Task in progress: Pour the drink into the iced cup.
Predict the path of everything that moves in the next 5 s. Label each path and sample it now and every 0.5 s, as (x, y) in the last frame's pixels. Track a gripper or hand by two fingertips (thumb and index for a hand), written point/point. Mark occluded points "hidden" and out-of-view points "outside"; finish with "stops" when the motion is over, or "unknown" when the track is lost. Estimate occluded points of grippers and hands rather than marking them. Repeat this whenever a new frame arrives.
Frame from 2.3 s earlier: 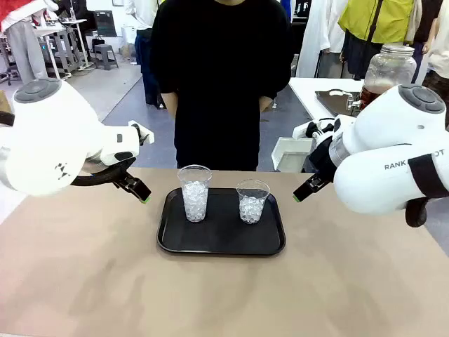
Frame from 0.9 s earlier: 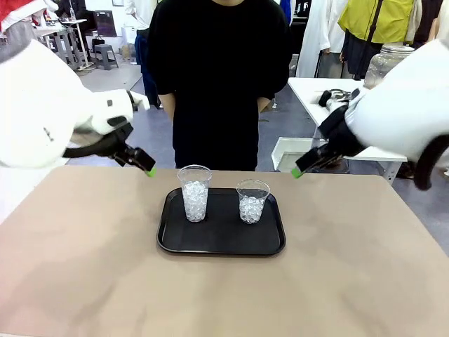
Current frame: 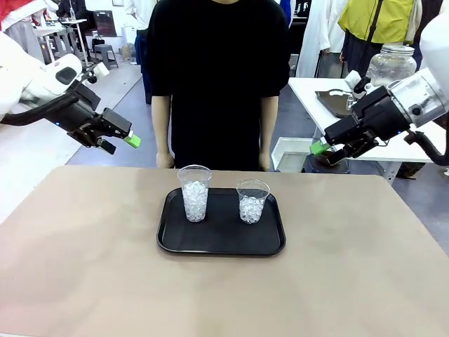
hand on the left: (173, 168)/(167, 176) (172, 171)/(165, 179) (173, 171)/(166, 180) (174, 172)/(167, 180) (174, 172)/(167, 180) (177, 170)/(172, 179) (178, 168)/(173, 175) (191, 156)/(190, 164) (215, 139)/(221, 150) (241, 143)/(252, 161) (244, 150)/(254, 170)
hand on the right: (260, 170)/(265, 178) (262, 173)/(267, 181) (257, 173)/(262, 181) (255, 173)/(260, 181) (253, 173)/(258, 180) (254, 172)/(259, 180) (261, 170)/(265, 177) (265, 169)/(269, 175) (266, 169)/(270, 175) (269, 169)/(272, 176) (270, 170)/(273, 176)
robot's left gripper: (136, 143)/(115, 150) (132, 142)/(111, 151) (126, 126)/(113, 149) (124, 124)/(117, 151) (118, 125)/(115, 154) (111, 125)/(109, 154) stops
robot's right gripper: (329, 163)/(312, 152) (327, 168)/(310, 152) (325, 165)/(316, 135) (323, 154)/(321, 120) (325, 155)/(326, 121) stops

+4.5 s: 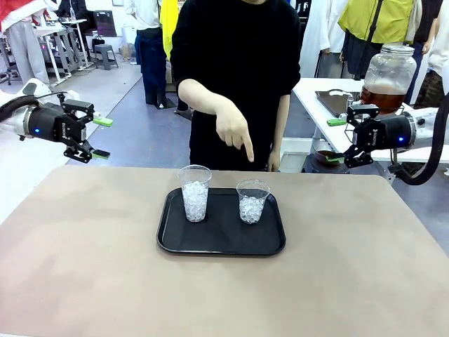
hand on the left: (241, 143)/(252, 161) (244, 150)/(254, 170) (244, 153)/(253, 175) (239, 152)/(247, 175) (236, 150)/(245, 173) (236, 150)/(245, 172) (236, 149)/(246, 171) stops
robot's right gripper: (327, 157)/(328, 124) (327, 157)/(328, 124) (327, 157)/(328, 124) (326, 160)/(328, 133) (325, 155)/(337, 145) (324, 156)/(337, 147) (319, 157)/(332, 158) (311, 164)/(321, 182) (308, 167)/(317, 186) (308, 167)/(317, 186) (305, 183)/(312, 205)

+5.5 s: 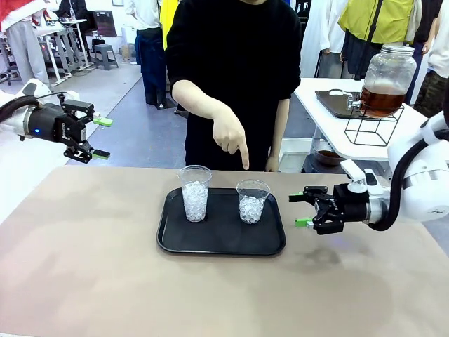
hand on the left: (238, 147)/(247, 169) (237, 148)/(247, 169) (237, 148)/(247, 169) (237, 149)/(247, 168) (234, 140)/(235, 151) (210, 138)/(206, 143) (184, 152)/(179, 159) (184, 161)/(180, 167) stops
robot's right gripper: (289, 201)/(295, 224) (277, 198)/(282, 220) (271, 200)/(274, 221) (271, 199)/(274, 220) (271, 198)/(274, 219) (269, 195)/(271, 215) (263, 198)/(264, 218) (259, 200)/(259, 219) (253, 197)/(252, 215) (250, 197)/(249, 215) (248, 198)/(247, 215)

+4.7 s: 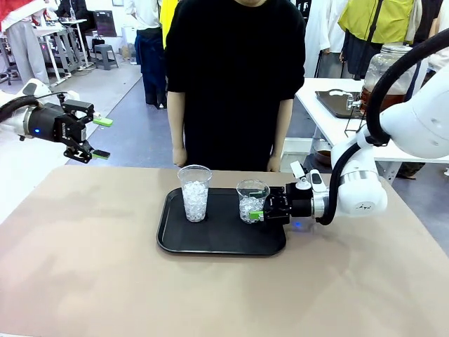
short clear plastic cup with ice: (252, 201) (250, 203) (248, 196) (246, 179) (237, 154) (235, 148) stops
hand on the left: (185, 163)/(181, 169) (186, 163)/(182, 169) (186, 163)/(182, 169) (187, 163)/(182, 169) (190, 163)/(184, 170) (194, 161)/(189, 168) (206, 136)/(204, 143) (239, 103)/(213, 105) (257, 128)/(230, 126) (253, 133)/(227, 139) (253, 133)/(226, 141)
robot's right gripper: (248, 198)/(248, 216) (246, 198)/(246, 213) (244, 200)/(244, 211) (243, 183)/(242, 192) (230, 149)/(229, 156) stops

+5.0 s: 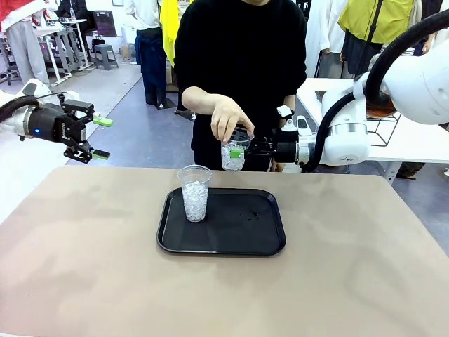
short clear plastic cup with ice: (235, 148) (240, 146) (244, 145) (245, 143) (246, 143) (244, 143) (242, 143) (247, 141) (254, 139) (301, 119) (323, 114)
hand on the left: (253, 133)/(226, 141) (256, 132)/(232, 140) (260, 130)/(237, 138) (261, 128)/(239, 137) (262, 127)/(241, 136) (259, 127)/(240, 136) (256, 126)/(239, 137) (260, 125)/(247, 136) (265, 123)/(258, 134) (313, 110)/(307, 114) (345, 103)/(344, 109)
hand on the right: (272, 168)/(274, 173) (272, 168)/(275, 173) (272, 168)/(275, 173) (271, 168)/(274, 173) (269, 168)/(272, 173) (266, 168)/(269, 173) (262, 168)/(266, 173) (264, 163)/(267, 168) (267, 156)/(267, 162) (288, 112)/(296, 117) (319, 114)/(326, 109)
robot's right gripper: (229, 146)/(228, 153) (229, 146)/(228, 153) (239, 142)/(237, 148) (246, 140)/(244, 148) (264, 137)/(262, 146) (292, 142)/(295, 155) (302, 151)/(306, 166) stops

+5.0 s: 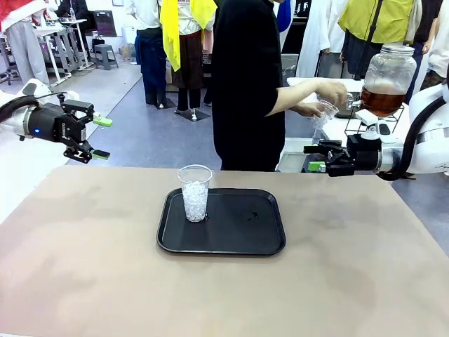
short clear plastic cup with ice: (323, 114) (334, 116) (340, 118) stops
hand on the left: (345, 103)/(344, 109) (353, 89)/(357, 88) (352, 91)/(356, 90) (354, 92)/(357, 89) (357, 93)/(361, 90) (361, 94)/(365, 90) (362, 94)/(366, 90) (362, 94)/(366, 90) (362, 94)/(366, 90) (360, 94)/(364, 89) (357, 93)/(361, 89)
hand on the right: (319, 114)/(326, 109) (331, 117)/(337, 110) (335, 120)/(341, 111) stops

